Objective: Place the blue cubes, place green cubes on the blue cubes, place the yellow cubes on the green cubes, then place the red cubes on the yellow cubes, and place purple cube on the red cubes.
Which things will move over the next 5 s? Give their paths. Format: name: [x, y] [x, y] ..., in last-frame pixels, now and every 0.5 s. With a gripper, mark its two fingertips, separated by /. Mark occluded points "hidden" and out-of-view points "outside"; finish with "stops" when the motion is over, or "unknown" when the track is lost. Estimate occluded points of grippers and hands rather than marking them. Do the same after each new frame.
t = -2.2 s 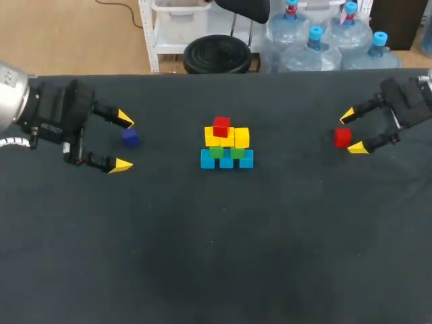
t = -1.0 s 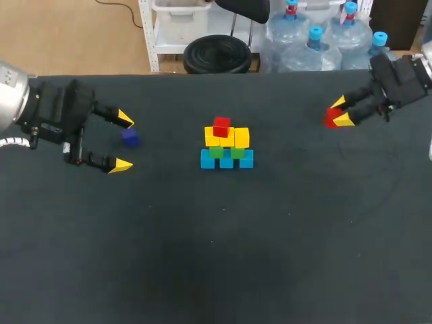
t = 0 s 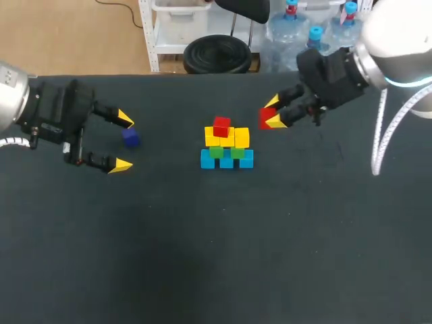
red cube: [267, 119] [251, 117] [243, 121] [238, 123] stops
robot's right gripper: [268, 122]/[268, 111] [252, 122]/[251, 111] [242, 125]/[241, 115] [239, 128]/[238, 117] stops

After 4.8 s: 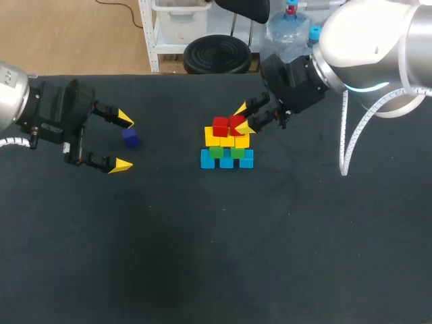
robot's right gripper: [238, 129]/[237, 119] [237, 130]/[236, 120] [237, 131]/[236, 120] [237, 134]/[236, 117] [237, 135]/[236, 115] [238, 130]/[237, 118] [237, 129]/[237, 119] [237, 128]/[237, 118] [238, 136]/[237, 110] [251, 129]/[252, 100] [290, 133]/[291, 103]

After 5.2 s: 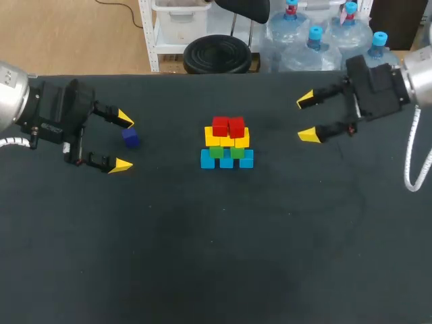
robot's left gripper: [130, 126]/[128, 164] [130, 126]/[128, 164] [130, 125]/[128, 164] [106, 118]/[111, 154] [114, 122]/[126, 157] [107, 121]/[121, 154] [109, 125]/[122, 157] [109, 121]/[124, 150] [112, 120]/[126, 149] [105, 122]/[120, 150] [112, 117]/[127, 144]
robot's right gripper: [300, 135]/[300, 106] [317, 139]/[314, 109] [324, 138]/[319, 108] stops

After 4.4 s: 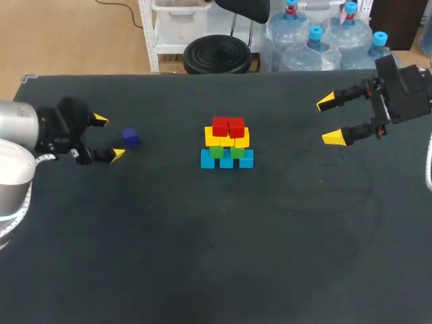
purple cube: [130, 138] [130, 138] [130, 138] [131, 137] [137, 134] [139, 115] [160, 103] [183, 99] [204, 98] [217, 103] [224, 110]
robot's left gripper: [105, 123]/[120, 151] [111, 118]/[126, 146] [117, 116]/[132, 143] [125, 127]/[130, 137] [131, 125]/[135, 135] [136, 104]/[137, 115] [160, 90]/[161, 102] [184, 88]/[184, 100] [203, 86]/[203, 98] [217, 91]/[218, 103] [224, 98]/[225, 109]

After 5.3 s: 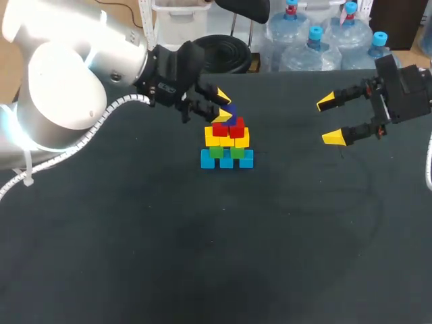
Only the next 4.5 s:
robot's left gripper: [227, 104]/[228, 115] [227, 107]/[228, 118] [227, 105]/[227, 116] [227, 105]/[228, 117] [227, 106]/[228, 117] [227, 105]/[227, 116] [227, 105]/[227, 116] [226, 103]/[227, 117] [227, 90]/[228, 121] [205, 73]/[206, 108]

